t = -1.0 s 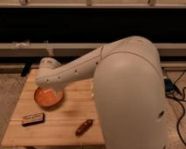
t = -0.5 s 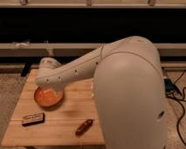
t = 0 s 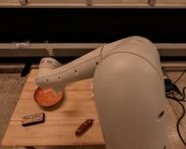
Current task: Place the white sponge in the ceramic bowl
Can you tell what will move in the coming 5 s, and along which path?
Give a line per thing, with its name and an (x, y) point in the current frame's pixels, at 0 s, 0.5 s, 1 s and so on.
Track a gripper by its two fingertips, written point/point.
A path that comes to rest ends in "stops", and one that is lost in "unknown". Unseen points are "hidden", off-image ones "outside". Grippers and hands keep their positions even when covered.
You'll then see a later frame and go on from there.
robot's right gripper: (57, 96)/(73, 82) (57, 96)/(73, 82) (57, 96)/(73, 82) (57, 95)/(73, 82) (57, 95)/(73, 82) (70, 90)/(88, 80) (83, 95)/(102, 89) (91, 109)/(111, 107) (94, 115)/(114, 114) (99, 118)/(119, 117) (102, 117)/(116, 117)

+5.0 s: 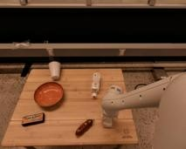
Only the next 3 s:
white sponge: (108, 119) (107, 118) (94, 107) (77, 96) (64, 91) (55, 90) (50, 90)
robot's right gripper: (102, 117)/(116, 117) (106, 116)/(108, 116) (94, 105)/(95, 105) (77, 95)/(78, 94) (61, 90)/(62, 89) (46, 93)/(55, 85) (41, 97)/(53, 83)

